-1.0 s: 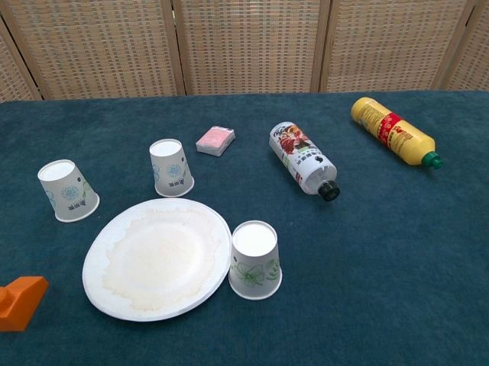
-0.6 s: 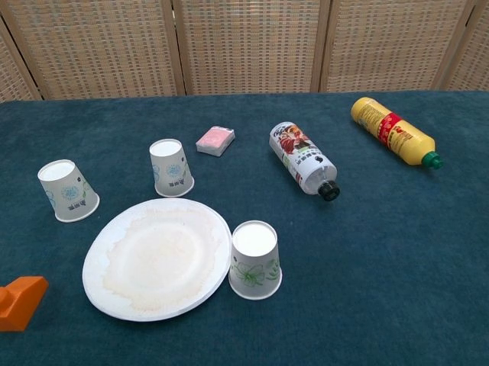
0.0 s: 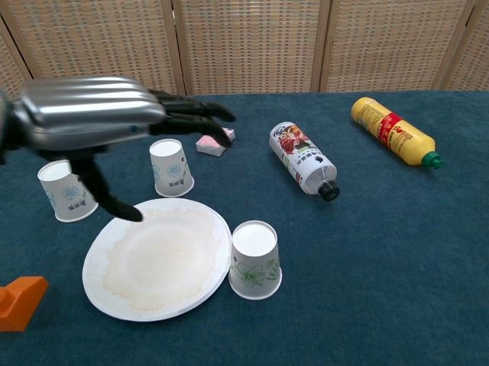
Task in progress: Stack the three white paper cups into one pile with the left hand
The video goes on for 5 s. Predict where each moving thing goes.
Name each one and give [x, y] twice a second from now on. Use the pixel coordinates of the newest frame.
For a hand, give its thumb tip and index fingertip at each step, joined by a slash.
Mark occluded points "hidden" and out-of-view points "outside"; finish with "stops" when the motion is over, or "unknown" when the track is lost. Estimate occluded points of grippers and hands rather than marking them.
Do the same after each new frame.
white paper cup with green flowers: [255, 261] [255, 261] [255, 261] [263, 242] [237, 143] [160, 93] [163, 116] [165, 130] [168, 152] [169, 163] [169, 163]
five-fingered robot hand: [140, 217]/[228, 144] [216, 245]/[306, 201] [227, 256]/[287, 228] [240, 240]/[283, 211] [219, 140]/[245, 110] [144, 87]/[161, 61] [148, 111]/[164, 86] [151, 125]/[167, 100] [141, 127]/[178, 78] [83, 148]/[136, 89] [33, 184]/[79, 133]

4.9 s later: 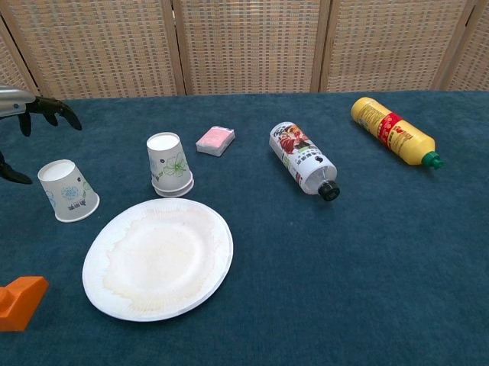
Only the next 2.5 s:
white paper cup with blue flowers: [68, 191] [68, 191] [69, 179] [94, 129] [137, 105] [157, 119]
five-fingered robot hand: [31, 181]/[79, 128] [44, 193]/[79, 152] [50, 180]/[71, 150] [75, 127]/[91, 99] [120, 99]/[135, 73] [144, 110]/[158, 88]

